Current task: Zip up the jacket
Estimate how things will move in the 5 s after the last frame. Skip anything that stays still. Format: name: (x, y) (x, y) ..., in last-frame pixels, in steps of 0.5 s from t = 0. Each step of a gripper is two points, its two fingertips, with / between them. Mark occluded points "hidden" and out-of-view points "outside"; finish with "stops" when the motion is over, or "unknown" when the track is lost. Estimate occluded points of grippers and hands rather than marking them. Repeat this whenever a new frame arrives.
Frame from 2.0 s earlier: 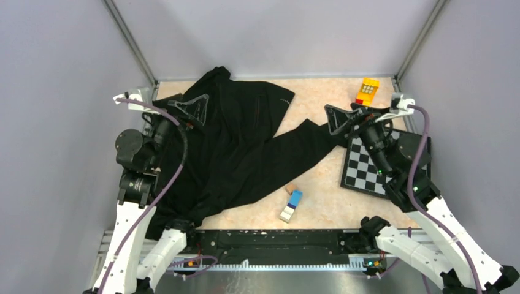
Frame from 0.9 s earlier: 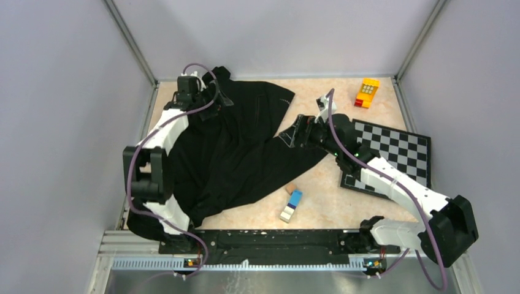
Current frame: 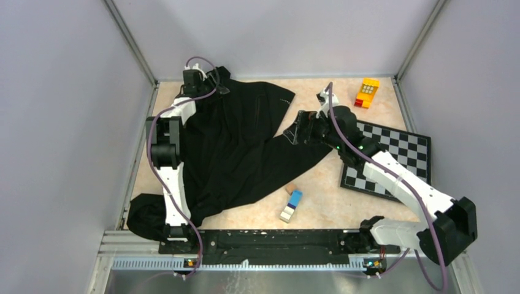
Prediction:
robot's left gripper: (223, 95)/(229, 91) (229, 98)/(231, 97) (244, 99)/(244, 99) (256, 102)/(256, 102) (268, 101)/(268, 101) (269, 106)/(269, 106) (271, 109)/(271, 109) (273, 110)/(273, 110) (277, 105)/(280, 105) (280, 110)/(296, 115) (289, 105)/(303, 117)
robot's right gripper: (285, 131)/(305, 129) (283, 131)/(300, 132) (268, 105)/(277, 109) (267, 96)/(273, 104) (272, 99)/(278, 106) (276, 96)/(284, 102) (273, 91)/(279, 95) (271, 90)/(276, 94) (283, 93)/(289, 97) (295, 94)/(300, 98) (317, 97)/(320, 103)

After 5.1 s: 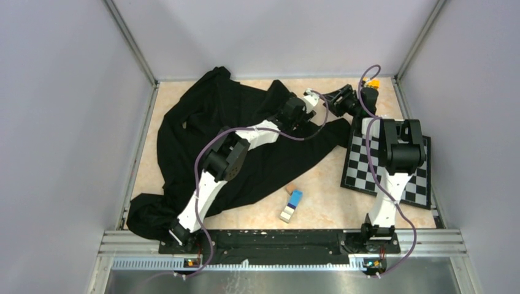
robot's left gripper: (288, 106)/(301, 117) (294, 114)/(294, 114) (276, 104)/(276, 104) (275, 103)/(289, 105) (269, 103)/(285, 108) (271, 106)/(285, 118) (279, 105)/(291, 121) (279, 111)/(290, 128) (284, 113)/(284, 114) (271, 108)/(271, 108) (274, 111)/(274, 111)
robot's right gripper: (320, 96)/(323, 103) (317, 94)/(320, 99) (312, 84)/(317, 88) (295, 94)/(300, 99) (284, 104)/(286, 105) (285, 105)/(285, 105) (287, 108)/(287, 108) (286, 105)/(286, 105) (286, 103)/(286, 105) (301, 81)/(304, 85) (274, 93)/(275, 86)

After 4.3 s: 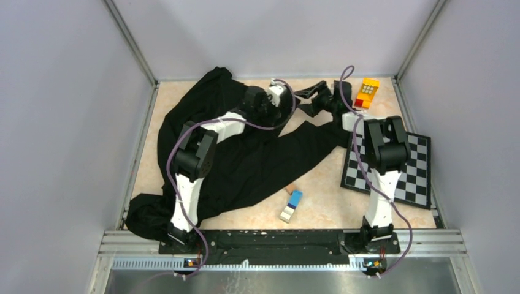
robot's left gripper: (280, 115)/(280, 115) (272, 109)/(272, 109) (271, 109)/(271, 109) (271, 109)/(271, 109) (264, 111)/(268, 112) (264, 105)/(266, 105) (265, 103)/(265, 103) stops
robot's right gripper: (295, 93)/(298, 104) (286, 86)/(289, 81) (273, 99)/(273, 94) (269, 100)/(268, 97) (266, 96)/(266, 96) (267, 95)/(267, 95) (267, 92)/(267, 92) (267, 91)/(267, 90) (265, 94)/(266, 94) stops

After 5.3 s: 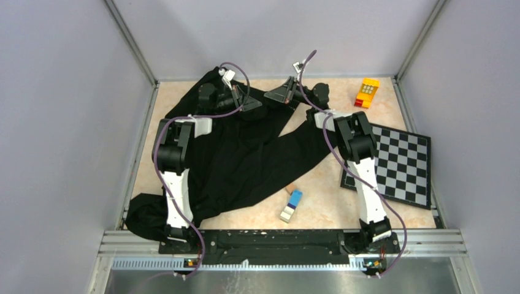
robot's left gripper: (262, 103)/(262, 103) (249, 105)/(256, 103) (218, 90)/(231, 85) (222, 97)/(228, 94) (222, 96)/(228, 92) (230, 90)/(230, 90) (267, 87)/(274, 88) (258, 80)/(274, 84) (261, 96)/(272, 101) (259, 90)/(269, 93) (263, 94)/(265, 96)
robot's right gripper: (264, 94)/(264, 94) (262, 97)/(262, 97) (264, 103)/(264, 103) (264, 103)/(264, 103) (264, 102)/(264, 102) (269, 100)/(270, 100) (286, 103)/(286, 103) (290, 122)/(290, 122) stops

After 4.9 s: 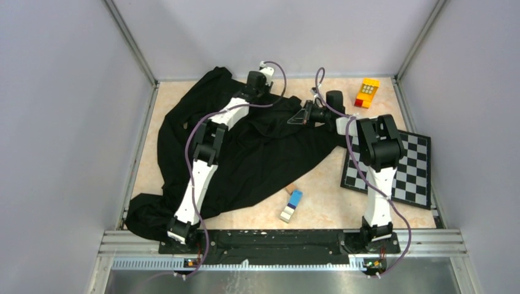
robot's right gripper: (287, 122)/(287, 122) (281, 102)/(281, 102) (275, 105)/(275, 105) (273, 105)/(273, 105) (272, 105)/(272, 105) (272, 109)/(272, 109) (272, 107)/(272, 107) stops

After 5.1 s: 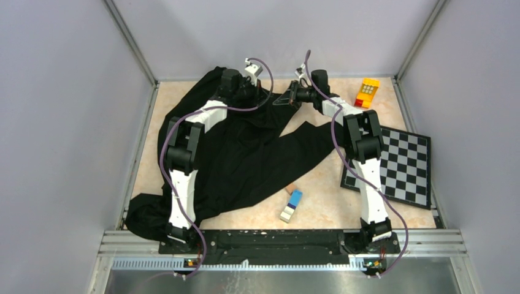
robot's right gripper: (273, 104)/(273, 104) (272, 103)/(272, 103) (274, 101)/(274, 101) (274, 99)/(274, 99) (279, 113)/(279, 113) (275, 110)/(275, 110) stops

